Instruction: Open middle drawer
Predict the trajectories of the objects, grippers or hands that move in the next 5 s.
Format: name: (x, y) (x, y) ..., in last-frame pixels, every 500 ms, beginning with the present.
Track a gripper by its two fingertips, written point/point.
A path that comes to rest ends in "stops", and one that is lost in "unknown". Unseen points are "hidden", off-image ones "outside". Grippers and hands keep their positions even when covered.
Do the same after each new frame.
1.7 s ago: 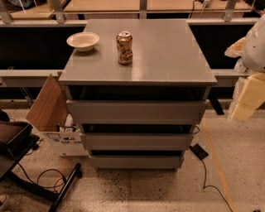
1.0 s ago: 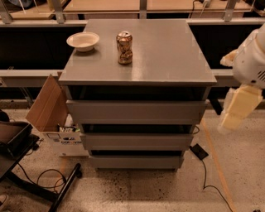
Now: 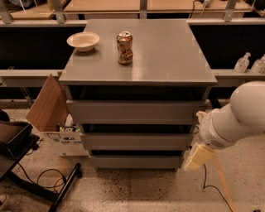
robot gripper: (188, 169)/(198, 114) (175, 169)/(185, 119) (168, 170)/(179, 122) (161, 171)/(171, 124) (155, 171)/(161, 128) (153, 170)/(156, 129) (154, 166)/(155, 130) (152, 163)/(153, 129) (150, 161)/(152, 129) (150, 151)/(151, 133) (151, 151)/(152, 140)

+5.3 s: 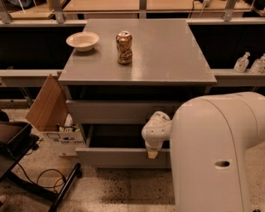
grey drawer: (137, 147) (137, 146) (137, 148) (137, 149) (137, 149) (137, 149) (137, 149) (137, 149) (137, 149) (137, 151) (137, 157)
robot gripper: (152, 156)/(153, 145) (153, 154)/(153, 145) (155, 156)/(155, 148) (157, 158)/(157, 150) (157, 158)/(157, 150) (157, 158)/(157, 150) (157, 171)/(158, 137) (157, 175)/(158, 140) (157, 179)/(159, 144) (159, 174)/(160, 154) (163, 176)/(163, 165)

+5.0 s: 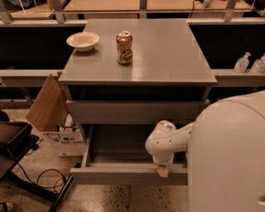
grey drawer: (137, 157) (137, 157) (137, 157) (137, 157) (137, 157) (137, 157) (137, 157) (137, 161) (137, 165) (137, 168) (137, 171)
robot gripper: (163, 176)/(163, 165) (169, 178)/(167, 167) (173, 181)/(169, 169) (166, 171)/(163, 162) (156, 154)/(156, 149) (157, 154)/(157, 148) (161, 157)/(161, 152) (169, 170)/(168, 165) (177, 183)/(176, 178) (183, 192)/(182, 187) (188, 201)/(188, 196)

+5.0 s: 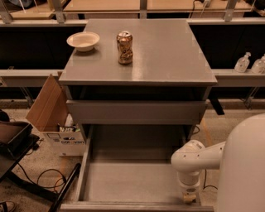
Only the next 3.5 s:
robot gripper: (188, 201)/(188, 196) (188, 201)/(188, 196) (189, 202)/(188, 196) (189, 207)/(187, 190) (191, 207)/(189, 189) (194, 204)/(192, 191) (196, 202)/(195, 193) (208, 180)/(207, 174)

